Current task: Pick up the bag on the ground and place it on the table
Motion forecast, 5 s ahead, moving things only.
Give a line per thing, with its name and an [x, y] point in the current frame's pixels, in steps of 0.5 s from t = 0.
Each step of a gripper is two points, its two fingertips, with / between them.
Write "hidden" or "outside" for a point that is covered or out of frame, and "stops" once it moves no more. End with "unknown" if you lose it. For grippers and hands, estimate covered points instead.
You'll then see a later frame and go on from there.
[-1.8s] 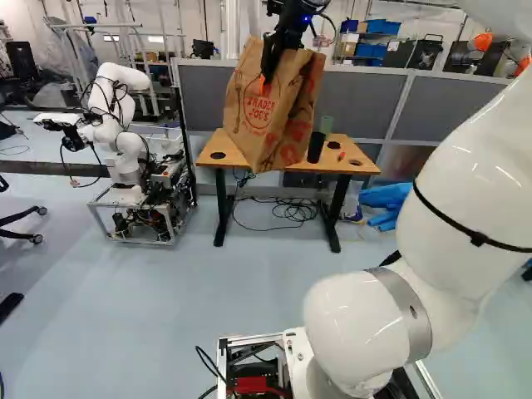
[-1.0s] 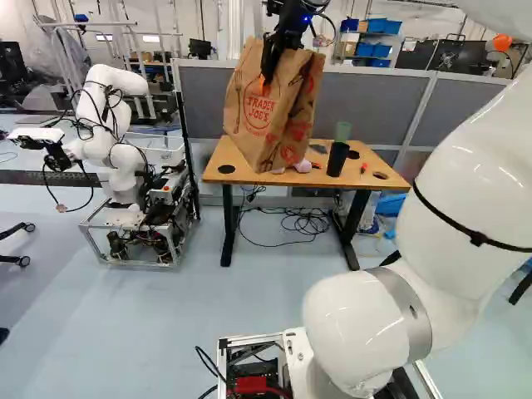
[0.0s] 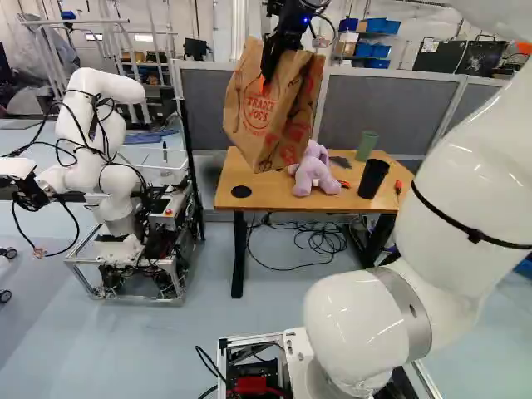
brown Trader Joe's paper bag: [272, 105] [272, 104] [270, 107] [268, 116] [267, 125] [266, 135] [266, 143] [266, 149] [265, 150] [263, 155] [261, 155]
robot's right gripper: [261, 92]/[263, 92] [261, 92]/[262, 92] [260, 94]/[261, 94] [259, 104]/[260, 104] [260, 114]/[261, 114] [260, 124]/[261, 124] [260, 134]/[261, 134] [259, 136]/[260, 136] [259, 138]/[259, 138] [258, 144]/[259, 144] [252, 142]/[255, 142]

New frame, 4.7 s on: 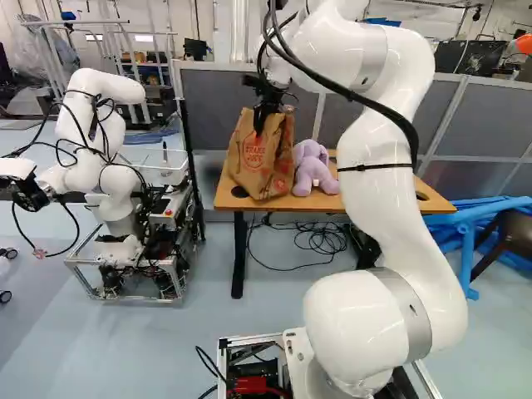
brown Trader Joe's paper bag: [261, 154] [260, 156] [260, 157] [260, 157] [260, 157] [260, 157] [260, 156] [259, 155] [259, 153] [258, 149] [257, 144]
robot's right gripper: [255, 143]/[256, 143] [249, 141]/[258, 141] [241, 136]/[268, 137] [241, 127]/[268, 129] [241, 118]/[269, 120] [241, 109]/[269, 110] [241, 99]/[270, 101] stops

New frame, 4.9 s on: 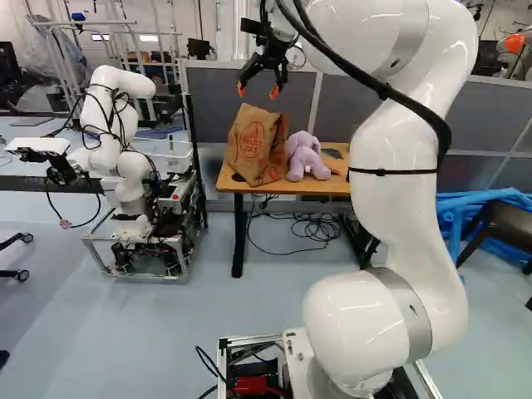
robot's right gripper: [241, 97]/[270, 98] [241, 97]/[270, 98] [241, 97]/[270, 98] [241, 97]/[270, 98] [242, 99]/[272, 100] [245, 105]/[275, 105] [250, 113]/[280, 112] [257, 123]/[287, 122] [263, 137]/[294, 134] [269, 150]/[301, 148] [272, 162]/[306, 160]

